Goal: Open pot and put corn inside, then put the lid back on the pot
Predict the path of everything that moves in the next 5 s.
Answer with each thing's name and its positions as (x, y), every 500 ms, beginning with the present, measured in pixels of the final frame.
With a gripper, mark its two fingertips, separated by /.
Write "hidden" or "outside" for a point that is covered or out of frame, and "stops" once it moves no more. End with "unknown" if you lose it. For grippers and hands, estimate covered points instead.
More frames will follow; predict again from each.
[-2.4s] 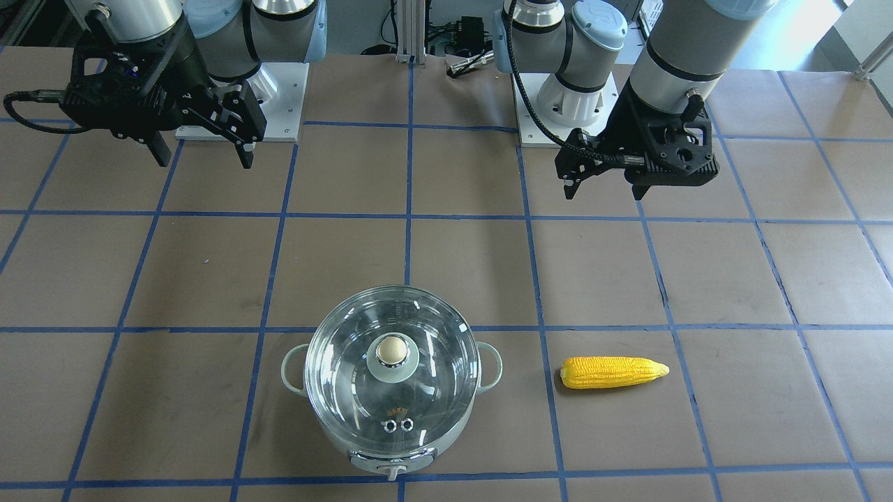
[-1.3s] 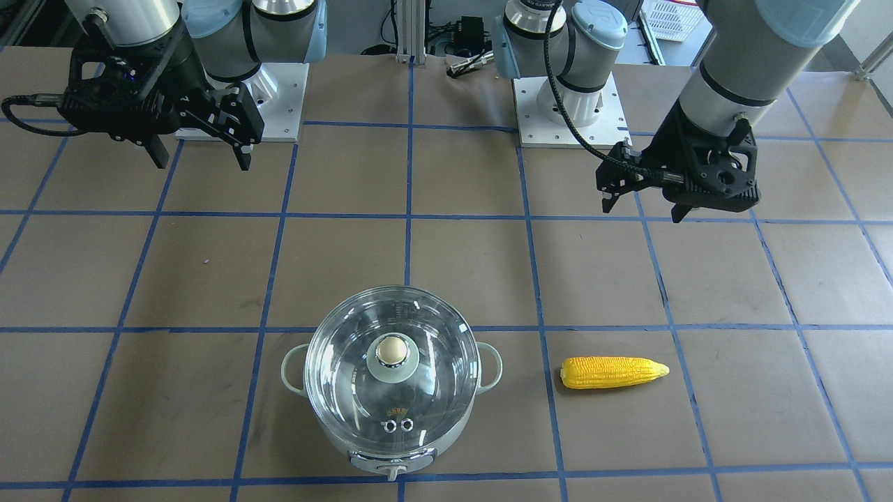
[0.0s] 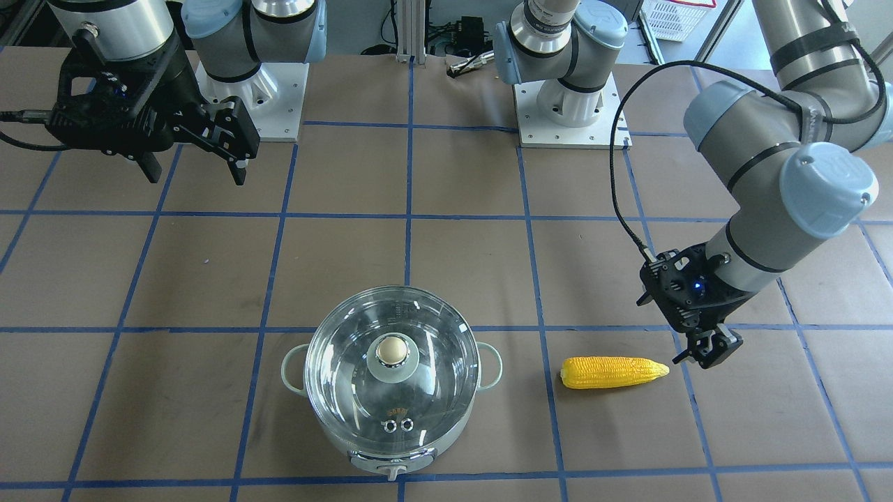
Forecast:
glass pot lid: (392, 367) (392, 367) (392, 367) (392, 367) (392, 367) (392, 367) (392, 365) (391, 363) (310, 293) (223, 218) (219, 209)
yellow corn cob: (613, 372) (613, 372) (613, 372) (613, 372) (614, 369) (617, 366) (609, 348) (590, 324) (558, 331) (524, 340) (472, 347)
robot's left gripper: (679, 355)/(644, 303) (646, 381)/(627, 328) (632, 390)/(616, 338) (626, 390)/(611, 339) (621, 387)/(609, 344) (624, 378)/(616, 354) (625, 364)/(617, 341) (597, 335)/(592, 316) (580, 331)/(574, 313) (535, 351)/(529, 333) (448, 363)/(446, 345)
robot's right gripper: (241, 184)/(163, 180) (291, 231)/(213, 226) (384, 314)/(315, 304) (419, 355)/(355, 345) (418, 364)/(356, 357) (411, 366)/(366, 360) (406, 365)/(371, 361) (406, 361)/(371, 357) (358, 307)/(318, 304) (236, 208)/(195, 208) (232, 182)/(191, 183)

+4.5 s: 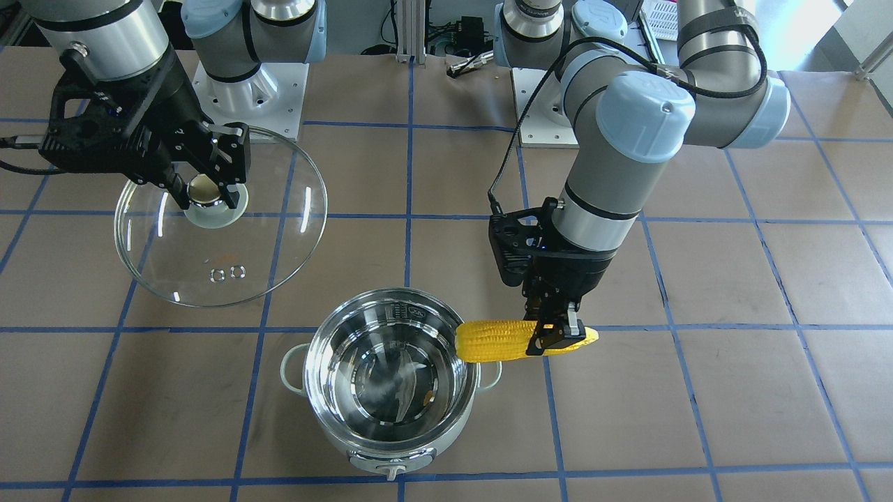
glass pot lid: (220, 216) (219, 208) (217, 201) (216, 195) (213, 195) (245, 222) (299, 267) (353, 312) (373, 333) (389, 351) (397, 362)
yellow corn cob: (523, 340) (471, 347) (418, 354) (383, 363) (387, 378) stops
robot's left gripper: (534, 352)/(528, 334) (446, 363)/(443, 345) (391, 365)/(390, 348) (390, 374)/(389, 358) (395, 382)/(390, 340) (408, 365)/(391, 314) (521, 340)/(471, 294) (614, 294)/(545, 264) (657, 226)/(586, 221) (647, 223)/(582, 224) (623, 223)/(562, 224)
robot's right gripper: (236, 207)/(194, 206) (232, 182)/(191, 183) (231, 182)/(190, 183) (230, 182)/(189, 184) (229, 182)/(188, 183) (228, 183)/(186, 184) (254, 220)/(212, 220) (376, 306)/(339, 304) (406, 333)/(371, 331) (413, 354)/(378, 352) (411, 358)/(376, 357)

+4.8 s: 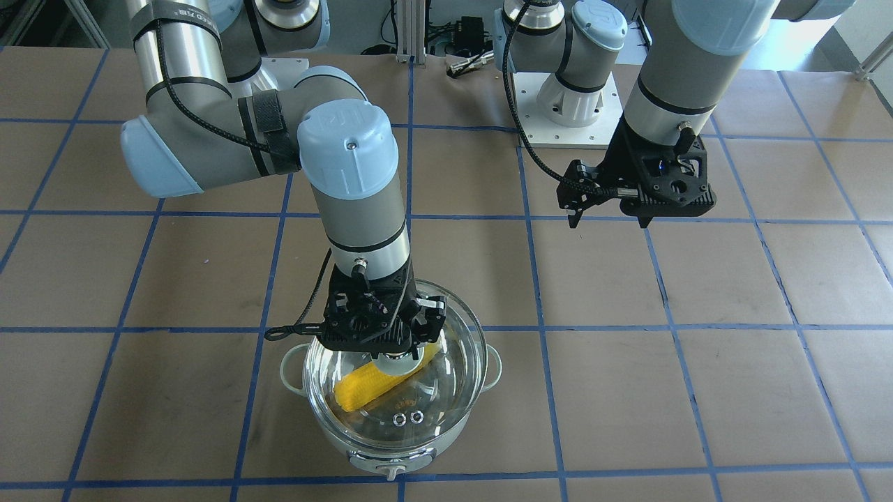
robot's left gripper: (632, 224)/(569, 225) (618, 223)/(559, 224) (620, 217)/(560, 218) (621, 215)/(560, 215) (617, 216)/(557, 216) (610, 218)/(551, 216) (610, 218)/(551, 217) (611, 220)/(551, 218) (612, 217)/(553, 218) (615, 210)/(556, 215) (614, 209)/(556, 215)
robot's right gripper: (413, 357)/(378, 356) (408, 358)/(373, 357) (408, 361)/(373, 360) (407, 361)/(373, 360) (403, 366)/(368, 364) (404, 369)/(369, 368) (404, 370)/(370, 369) (416, 367)/(361, 364) (349, 289)/(277, 286) (278, 166)/(205, 161) (270, 155)/(197, 150)

